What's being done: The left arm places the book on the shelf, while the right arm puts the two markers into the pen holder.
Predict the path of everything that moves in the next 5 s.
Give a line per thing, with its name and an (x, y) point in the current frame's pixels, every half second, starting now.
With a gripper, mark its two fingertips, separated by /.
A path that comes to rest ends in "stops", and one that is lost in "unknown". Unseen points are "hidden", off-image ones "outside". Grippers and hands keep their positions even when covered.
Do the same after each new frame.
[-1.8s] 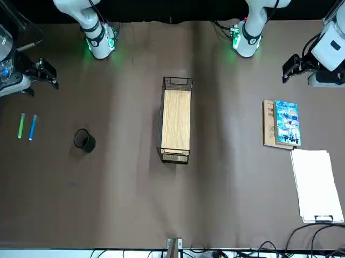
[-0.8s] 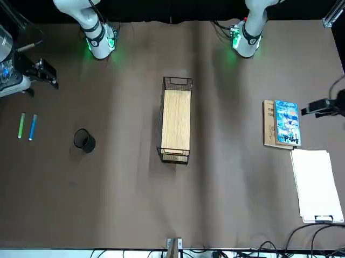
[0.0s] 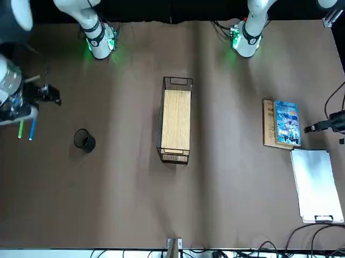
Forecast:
blue illustrated book: (287, 123) (287, 123) (287, 123) (287, 123) (286, 123) (285, 123) (288, 123) (294, 119) (287, 115) (250, 116) (212, 121)
blue marker: (33, 127) (33, 127) (33, 127) (33, 127) (33, 127) (33, 127) (33, 127) (33, 127) (31, 130) (28, 138) (30, 141)
left gripper: (60, 105)/(58, 104) (33, 124)/(31, 126) (27, 134)/(25, 136) (27, 139)/(26, 140) (29, 137)/(27, 139) (33, 133)/(31, 135) (34, 133)/(32, 135) (34, 133)/(32, 135) (34, 135)/(32, 137) (32, 141)/(29, 143) (34, 143)/(32, 145)
right gripper: (304, 130)/(313, 131) (301, 130)/(307, 132) (298, 129)/(302, 132) (296, 129)/(300, 132) (294, 130)/(298, 132) (292, 130)/(296, 131) (295, 129)/(298, 130) (303, 124)/(305, 125) (297, 122)/(299, 123) (259, 127)/(262, 129) (221, 133)/(223, 135)

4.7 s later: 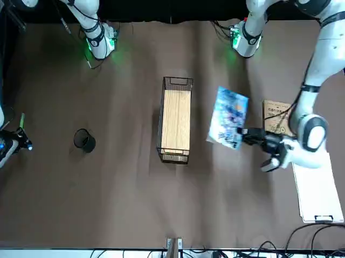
blue illustrated book: (228, 118) (198, 124) (187, 123) (182, 121) (177, 120) (176, 121) (178, 123) (180, 126) stops
blue marker: (26, 141) (34, 140) (49, 141) (59, 138) (71, 136) (80, 137) (83, 142) (81, 144) (86, 142) stops
left gripper: (30, 144)/(27, 146) (38, 142)/(35, 145) (52, 143)/(50, 145) (61, 139)/(59, 142) (70, 136)/(69, 140) (77, 136)/(76, 141) (77, 130)/(76, 147) (67, 129)/(68, 148) (42, 128)/(39, 147) (21, 129)/(10, 144) (12, 133)/(6, 133)
right gripper: (237, 131)/(239, 133) (207, 135)/(209, 136) (196, 131)/(198, 133) (192, 129)/(194, 130) (188, 127)/(190, 128) (186, 127)/(188, 129) (187, 126)/(190, 131) (187, 130)/(191, 134) (184, 131)/(191, 136) (192, 138)/(198, 144) (214, 150)/(223, 155)

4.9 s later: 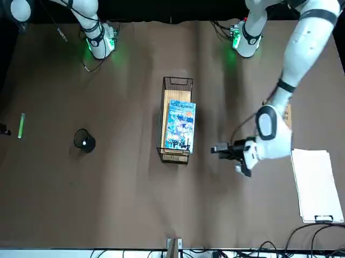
green marker: (21, 126) (21, 126) (21, 126) (21, 126) (19, 130) (20, 134) (33, 132) (55, 127) (70, 130) (75, 139) (80, 140)
left gripper: (11, 133)/(4, 133) (21, 132)/(18, 133) (23, 130)/(21, 132) (24, 128)/(23, 130) (23, 132)/(21, 135) (24, 135)/(21, 138) (36, 132)/(34, 136) (56, 127)/(55, 131) (69, 130)/(67, 134) (73, 139)/(72, 142) (74, 137)/(75, 146)
right gripper: (211, 150)/(219, 156) (237, 147)/(246, 151) (261, 124)/(267, 125) (286, 100)/(288, 98) (285, 99)/(287, 98) (281, 101)/(283, 100) (278, 104)/(280, 102) (279, 106)/(281, 104) (279, 108)/(281, 106) stops

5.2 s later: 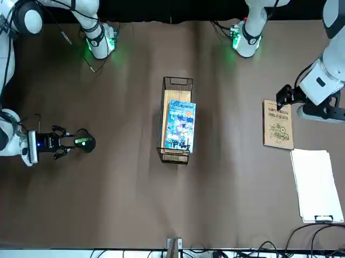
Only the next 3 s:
left gripper: (75, 135)/(75, 147) (66, 129)/(68, 150) (59, 130)/(56, 150) (61, 126)/(52, 142) (58, 117)/(44, 127) (57, 97)/(37, 104) (62, 89)/(40, 95)

